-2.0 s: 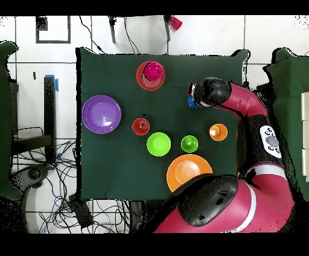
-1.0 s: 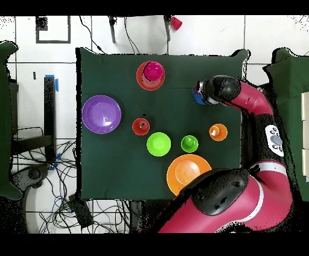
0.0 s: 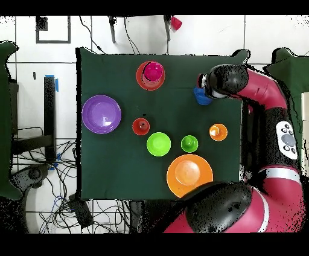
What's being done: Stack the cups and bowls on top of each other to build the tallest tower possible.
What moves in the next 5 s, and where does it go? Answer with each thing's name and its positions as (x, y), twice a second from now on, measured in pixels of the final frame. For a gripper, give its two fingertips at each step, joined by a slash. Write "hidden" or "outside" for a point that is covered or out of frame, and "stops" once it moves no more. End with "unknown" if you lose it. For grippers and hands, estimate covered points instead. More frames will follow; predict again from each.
blue bowl: (205, 94) (205, 94) (205, 94) (206, 94) (207, 94) (208, 95) (207, 98) (203, 103) (199, 103) (202, 101) (209, 92)
gripper: (202, 81)/(212, 82) (199, 84)/(209, 84) (198, 88)/(208, 88) (197, 91)/(207, 91) (197, 92)/(206, 92) (196, 92)/(205, 92) (190, 98)/(199, 98) (185, 102)/(194, 102) (185, 102)/(193, 102) (188, 99)/(196, 99) (201, 91)/(201, 91)

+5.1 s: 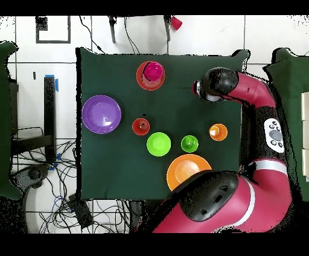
blue bowl: (211, 90) (207, 88) (204, 82) (204, 77) (210, 71) (211, 66) (208, 62) (207, 58) (215, 54) (216, 52) (215, 49)
gripper: (201, 90)/(201, 90) (197, 90)/(197, 90) (189, 84)/(189, 84) (190, 77)/(190, 77) (196, 72)/(196, 72) (197, 67)/(197, 67) (193, 64)/(193, 64) (191, 61)/(191, 61) (200, 57)/(200, 57) (204, 55)/(204, 55) (205, 52)/(205, 52)

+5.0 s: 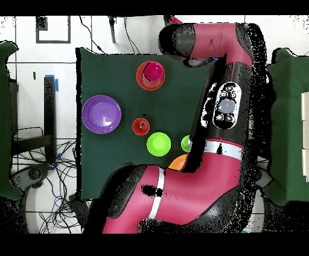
blue bowl: (215, 49) (219, 43) (224, 36) (228, 35) (229, 37) (227, 38) (219, 42) (208, 48) (199, 53) (196, 54) (194, 53)
gripper: (205, 52)/(205, 52) (206, 47)/(206, 47) (210, 38)/(210, 38) (215, 34)/(215, 34) (218, 37)/(218, 37) (216, 35)/(216, 35) (210, 38)/(210, 38) (199, 45)/(199, 45) (191, 49)/(191, 49) (189, 48)/(189, 48) (186, 47)/(186, 47)

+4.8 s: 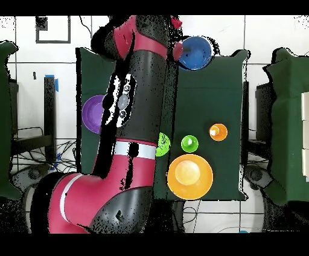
blue bowl: (195, 53) (192, 53) (187, 53) (180, 54) (172, 55) (167, 58) (165, 59) (164, 58) (162, 57) stops
gripper: (188, 47)/(188, 47) (185, 47)/(185, 47) (179, 47)/(179, 47) (173, 47)/(173, 47) (164, 48)/(164, 48) (159, 52)/(159, 52) (158, 53)/(158, 53) (158, 53)/(158, 53) (155, 51)/(155, 51) stops

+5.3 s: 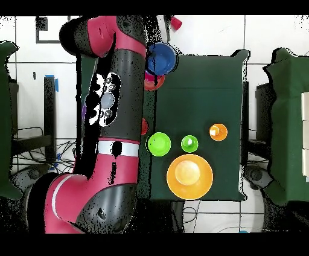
blue bowl: (160, 59) (159, 62) (159, 67) (159, 68) (158, 68) (156, 68) (153, 68) stops
gripper: (153, 52)/(153, 52) (153, 55)/(153, 55) (153, 61)/(153, 61) (153, 63)/(153, 63) (151, 63)/(151, 63) (150, 63)/(150, 63) (147, 63)/(147, 63) stops

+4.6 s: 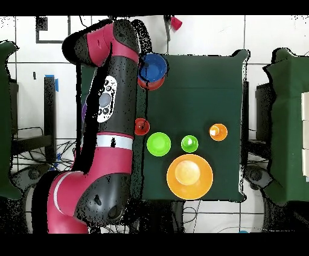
blue bowl: (153, 68) (154, 68) (156, 66) (159, 65) (160, 64) (160, 64) (160, 64) (159, 64) (157, 64) (156, 65) (158, 54)
red bowl: (151, 76) (151, 76) (153, 75) (154, 74) (154, 74) (154, 74) (154, 74) (154, 74) (154, 74) (154, 75) (157, 70)
gripper: (146, 63)/(146, 63) (146, 63)/(146, 63) (149, 61)/(149, 61) (153, 59)/(153, 59) (153, 59)/(153, 59) (153, 59)/(153, 59) (153, 59)/(153, 59) (153, 59)/(153, 59) (151, 59)/(151, 59) (150, 60)/(150, 60) (146, 57)/(154, 62)

